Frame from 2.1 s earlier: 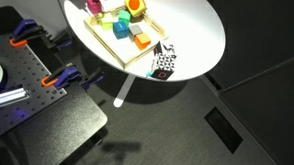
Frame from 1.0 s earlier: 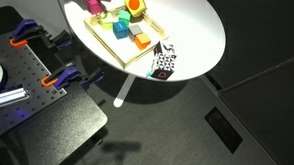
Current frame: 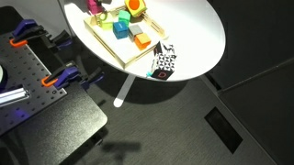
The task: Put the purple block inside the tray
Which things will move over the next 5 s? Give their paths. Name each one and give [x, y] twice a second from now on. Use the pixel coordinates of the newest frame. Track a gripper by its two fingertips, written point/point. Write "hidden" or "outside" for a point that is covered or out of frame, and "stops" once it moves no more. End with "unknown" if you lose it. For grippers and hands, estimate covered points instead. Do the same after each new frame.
purple-pink block: [95, 6] [95, 5] [95, 3] [96, 1] [103, 3] [109, 6] [113, 9] [112, 13] [112, 16] stops
robot gripper: [99, 5]/[90, 0] [98, 5]/[92, 1] [99, 4]/[92, 0] outside outside outside [118, 7]/[109, 2] [120, 5]/[107, 2] [122, 4]/[104, 1] outside outside

